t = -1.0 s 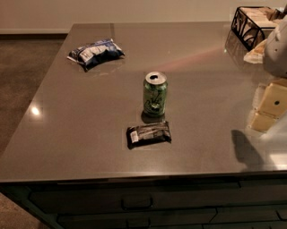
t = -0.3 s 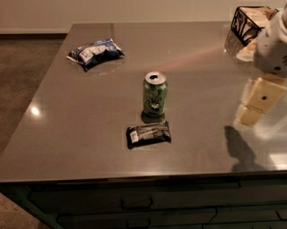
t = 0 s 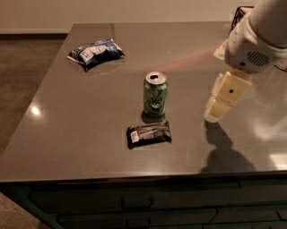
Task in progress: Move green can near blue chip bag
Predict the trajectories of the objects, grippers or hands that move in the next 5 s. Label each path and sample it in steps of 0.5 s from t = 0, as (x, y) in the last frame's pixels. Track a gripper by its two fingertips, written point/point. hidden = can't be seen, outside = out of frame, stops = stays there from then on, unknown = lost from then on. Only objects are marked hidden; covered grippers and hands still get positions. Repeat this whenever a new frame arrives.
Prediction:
green soda can: (155, 94) (155, 94) (155, 94) (155, 94) (155, 94) (155, 93) (150, 90) (142, 84) (134, 71) (129, 60) (120, 51)
robot gripper: (209, 119)/(216, 55) (180, 111)/(194, 53) (156, 109)/(175, 55) (145, 109)/(166, 58) (148, 108)/(170, 60) (151, 101)/(165, 69) (148, 94)/(157, 71) (139, 87)/(148, 65) (130, 73)/(139, 54) (124, 61)/(133, 43) (115, 51)/(124, 35)

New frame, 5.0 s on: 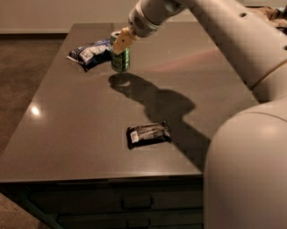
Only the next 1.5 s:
green soda can: (120, 51) (115, 49) (112, 50) (111, 51)
robot gripper: (115, 51)/(124, 35) (110, 49)/(118, 34) (107, 50)/(115, 35) (105, 50)/(113, 35)

